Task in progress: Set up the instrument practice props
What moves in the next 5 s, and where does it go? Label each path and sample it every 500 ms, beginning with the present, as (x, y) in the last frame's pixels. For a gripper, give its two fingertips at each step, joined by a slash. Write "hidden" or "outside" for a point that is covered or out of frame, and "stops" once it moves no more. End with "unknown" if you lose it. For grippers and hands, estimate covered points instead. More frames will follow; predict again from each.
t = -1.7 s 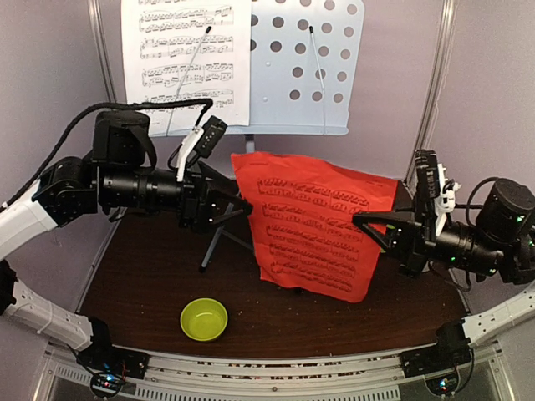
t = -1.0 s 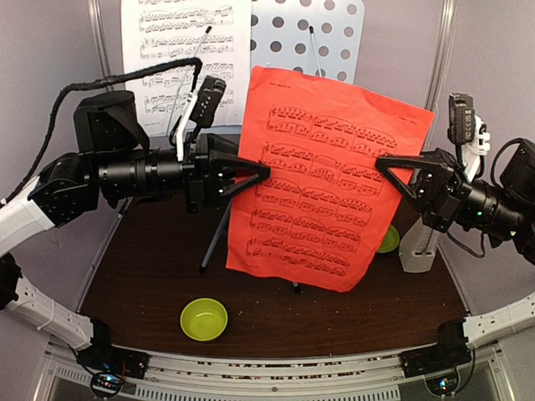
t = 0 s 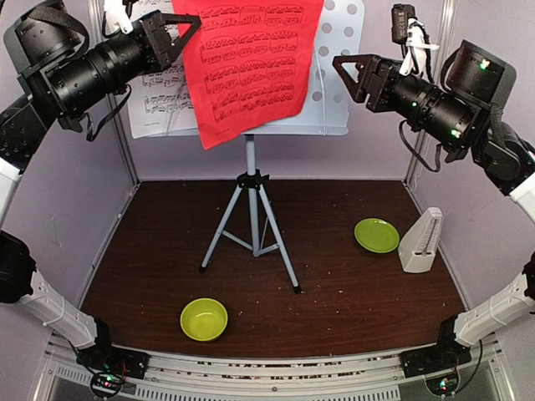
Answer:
red sheet music: (250, 55) (248, 53) (249, 53) (249, 52) (258, 53) (276, 59) (291, 64) (294, 61) (297, 59) (303, 57) (309, 58)
robot's left gripper: (198, 22)/(198, 22) (189, 8)/(189, 8) (207, 14)/(207, 14) (204, 13)/(205, 13) (219, 11)/(220, 11) (249, 27)/(249, 27) (257, 40)/(257, 40) (240, 16)/(240, 16) (259, 33)/(259, 33) (266, 24)/(267, 24) (274, 38)/(274, 38)
robot's right gripper: (336, 60)/(357, 62) (321, 53)/(344, 54) (315, 67)/(327, 66) (321, 64)/(321, 64) (320, 64)/(320, 64) (319, 63)/(319, 63) (322, 65)/(322, 65) stops

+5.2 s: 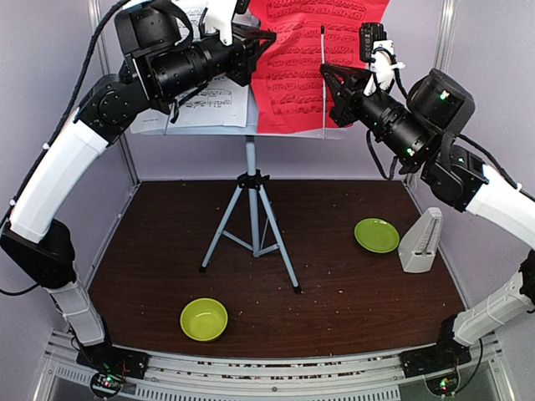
robot's left gripper: (274, 37)/(274, 37) (267, 24)/(267, 24) (276, 30)/(276, 31) (279, 38)/(283, 41) (241, 18)/(272, 35) (183, 42)/(217, 65) (196, 164)/(225, 205) (203, 219)/(230, 254) (210, 219)/(237, 253) (210, 208)/(237, 242) (212, 205)/(239, 239)
robot's right gripper: (324, 67)/(324, 67) (323, 67)/(323, 67) (323, 67)/(323, 67) (314, 70)/(331, 66) (309, 72)/(338, 65) (348, 95)/(381, 88) (357, 170)/(391, 164) (408, 184)/(443, 190) (425, 209)/(457, 215) (420, 216)/(444, 220) (420, 218)/(438, 221)

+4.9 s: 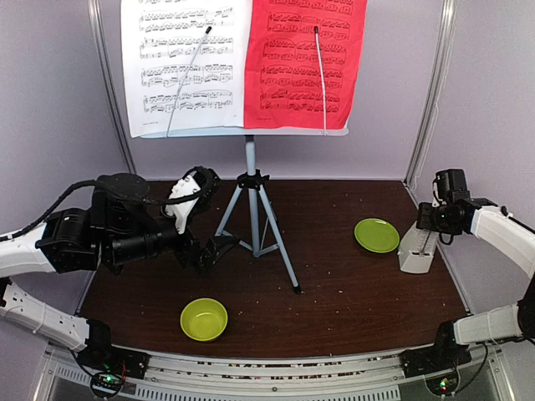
white metronome: (420, 243) (414, 241) (380, 253) (348, 287) (333, 296) (332, 301) (317, 294) (299, 291) (286, 296) (274, 300) (275, 300)
clear metronome cover: (425, 237) (423, 237) (394, 250) (362, 285) (349, 293) (349, 296) (332, 290) (311, 288) (295, 291) (280, 295) (280, 295)
robot's left gripper: (211, 205)/(238, 239) (222, 213)/(248, 248) (248, 239)/(270, 276) (290, 287)/(308, 323) (298, 295)/(314, 326) (302, 299)/(309, 312) (275, 285)/(290, 311) (238, 262)/(262, 285) (227, 260)/(252, 282) (230, 262)/(256, 290) (262, 262)/(289, 290)
robot's right gripper: (420, 218)/(438, 221) (421, 214)/(438, 217) (390, 226)/(404, 226) (355, 260)/(368, 257) (342, 268)/(354, 263) (340, 269)/(351, 264) (329, 259)/(343, 255) (285, 264)/(305, 257) (263, 270)/(285, 263) (247, 261)/(287, 251) (307, 225)/(339, 227)

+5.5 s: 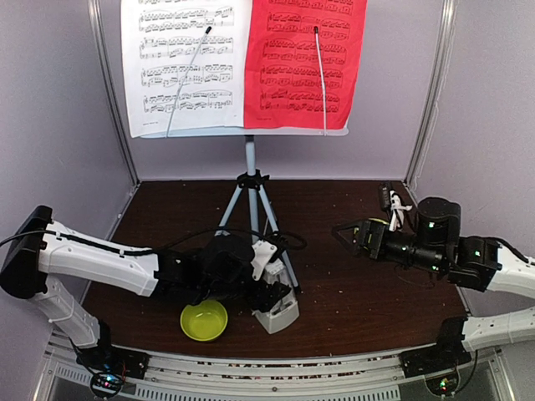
white metronome: (275, 300) (271, 301) (264, 290) (263, 291) stops
clear metronome cover: (280, 295) (274, 297) (262, 288) (260, 290) (259, 289) (259, 290) (259, 292) (258, 289) (258, 293) (255, 298) (255, 299)
robot's left gripper: (269, 272)/(289, 291) (270, 278)/(280, 301) (266, 259)/(267, 293) (267, 259)/(266, 294) (268, 257)/(266, 293) (267, 258)/(265, 294) (269, 259)/(265, 296) (269, 257)/(265, 294) (270, 263)/(265, 303) (273, 279)/(264, 316) (276, 281)/(266, 318)
robot's right gripper: (334, 230)/(356, 235) (330, 257)/(344, 252) (313, 302)/(319, 284) (294, 302)/(300, 286) (290, 289)/(294, 283) (290, 284)/(291, 283) (290, 288)/(293, 283) (292, 286)/(292, 285) (292, 284)/(292, 284) (284, 291)/(284, 291) (279, 287)/(279, 288)

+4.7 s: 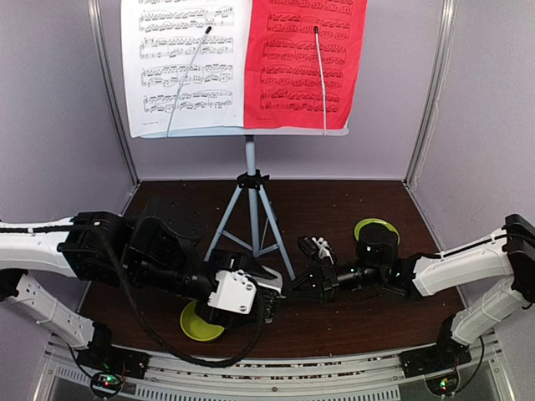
white metronome: (257, 292) (261, 291) (261, 289) (275, 292) (284, 300) (283, 303) (279, 308) (278, 308) (279, 308) (279, 305) (274, 305)
clear metronome cover: (253, 300) (256, 298) (257, 293) (274, 292) (285, 299) (284, 302) (279, 305) (278, 304) (279, 304) (275, 301) (266, 301)
robot's left gripper: (274, 281)/(264, 318) (277, 279)/(267, 317) (275, 269)/(273, 304) (291, 273)/(293, 303) (296, 278)/(299, 305) (289, 275)/(296, 299) (283, 265)/(290, 306) (247, 276)/(256, 296) (252, 292)/(261, 303) (264, 275)/(274, 285) (239, 247)/(260, 264)
robot's right gripper: (283, 291)/(283, 291) (279, 285)/(279, 286) (298, 273)/(298, 296) (320, 277)/(332, 289) (331, 279)/(344, 286) (325, 275)/(340, 276) (315, 299)/(328, 289) (308, 317)/(313, 312) (302, 321)/(306, 316) (294, 327)/(298, 322) (277, 323)/(283, 316)

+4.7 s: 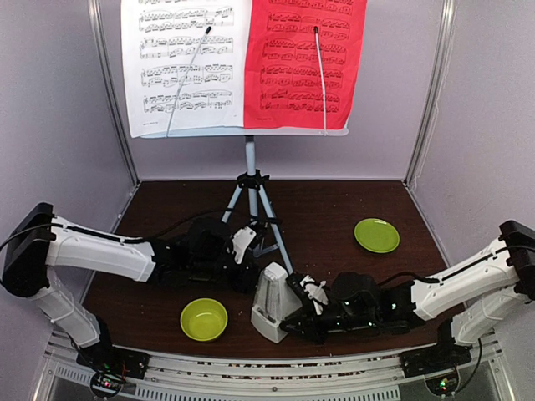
clear metronome cover: (267, 301) (266, 301) (265, 301) (265, 301) (264, 301) (263, 302) (255, 298) (198, 265) (162, 260) (172, 261) (177, 259)
robot's left gripper: (257, 266)/(273, 279) (229, 244)/(252, 265) (248, 272)/(272, 294) (262, 273)/(279, 290) (265, 276)/(277, 291) (261, 277)/(273, 292) (251, 274)/(262, 290) (173, 241)/(186, 245) (143, 238)/(157, 238) (160, 232)/(181, 235) (156, 233)/(181, 236)
robot's right gripper: (281, 325)/(285, 320) (289, 309)/(297, 300) (293, 250)/(308, 245) (277, 270)/(292, 266) (276, 274)/(289, 270) (274, 277)/(287, 270) (275, 278)/(287, 270) (275, 278)/(287, 270) (272, 276)/(285, 268) (270, 274)/(285, 266) (271, 274)/(289, 264)

